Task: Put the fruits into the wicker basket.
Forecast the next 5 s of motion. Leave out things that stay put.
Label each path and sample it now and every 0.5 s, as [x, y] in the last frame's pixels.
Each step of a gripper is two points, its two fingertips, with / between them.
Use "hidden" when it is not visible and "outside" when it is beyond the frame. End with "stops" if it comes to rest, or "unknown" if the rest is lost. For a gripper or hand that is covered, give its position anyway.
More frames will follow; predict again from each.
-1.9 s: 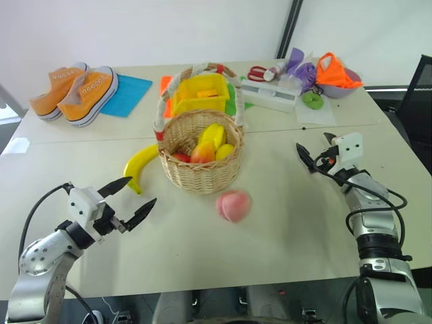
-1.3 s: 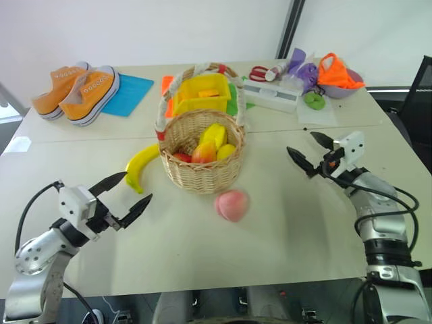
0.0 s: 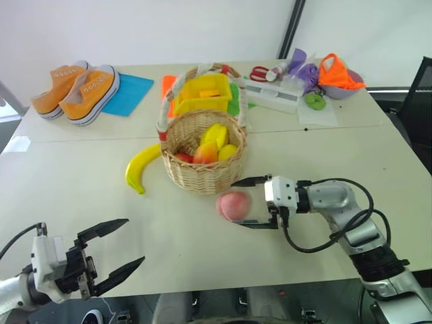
pink peach: [233, 206] [236, 184] [230, 136] [203, 138] [190, 141] [192, 141] [193, 141] [194, 142] [193, 142] [192, 142] [191, 150]
wicker basket: [201, 144] [201, 144] [201, 144] [201, 144] [205, 144] [208, 144] [208, 144] [210, 144] [208, 144] [208, 144] [211, 147]
left gripper: [129, 220]/[145, 257] [128, 209]/[145, 242] [123, 196]/[143, 223] [118, 186]/[142, 207] [87, 149]/[119, 159] [112, 154]/[141, 158] [123, 164]/[146, 169] [108, 154]/[124, 156] [108, 149]/[130, 154] [119, 154]/[144, 165] [124, 160]/[141, 167]
right gripper: [232, 221]/[231, 185] [235, 202]/[239, 167] [225, 153]/[240, 120] [196, 141]/[211, 111] [246, 207]/[246, 166] [244, 214]/[244, 173] [239, 208]/[241, 167] [234, 201]/[236, 161] [231, 197]/[234, 157] [229, 195]/[233, 154] [229, 194]/[233, 153]

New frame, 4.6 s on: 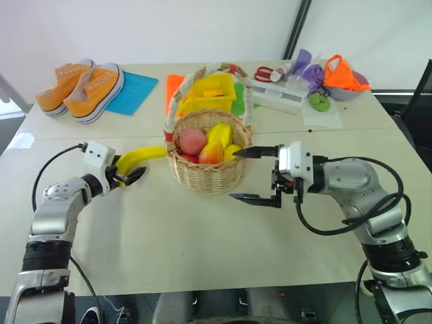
pink peach: [192, 142] [191, 152] [186, 155] [188, 155] [193, 155] [193, 155] [191, 155] [188, 156] [188, 156] [190, 153] [258, 145]
yellow banana: [138, 157] [140, 159] [115, 157] [166, 120] [201, 126] [209, 130] [210, 132] [207, 136] [207, 136] [211, 134] [281, 133]
wicker basket: [208, 144] [211, 148] [207, 147] [209, 147] [214, 146] [214, 146] [212, 147] [209, 147] [209, 147] [211, 145] [279, 143]
left gripper: [121, 156]/[146, 167] [125, 161]/[140, 167] [96, 162]/[115, 165] [146, 119]/[162, 129] [186, 115]/[195, 136] [175, 97]/[192, 124] [160, 118]/[180, 143] [146, 144]/[165, 167] [144, 150]/[169, 169] [142, 153]/[167, 173] [173, 154]/[194, 177]
right gripper: [228, 194]/[232, 154] [229, 194]/[233, 153] [229, 192]/[232, 151] [225, 190]/[229, 151] [238, 184]/[246, 148] [236, 177]/[246, 140] [240, 145]/[255, 114] [240, 116]/[263, 92] [207, 103]/[232, 83] [221, 93]/[231, 89] [313, 101]/[323, 98]

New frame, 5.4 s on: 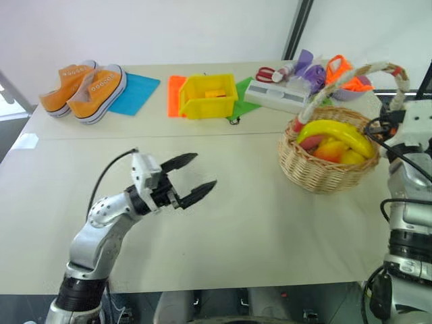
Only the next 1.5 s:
pink peach: [313, 139] [335, 147] [347, 153] [350, 155]
yellow banana: [337, 132] [357, 140] [367, 146] [369, 147]
wicker basket: [333, 141] [353, 150] [362, 157] [364, 159]
left gripper: [198, 154]/[217, 180] [208, 160]/[224, 189] stops
right gripper: [386, 108]/[397, 105] [401, 122]/[419, 128] [400, 131]/[426, 146] [398, 133]/[431, 159]

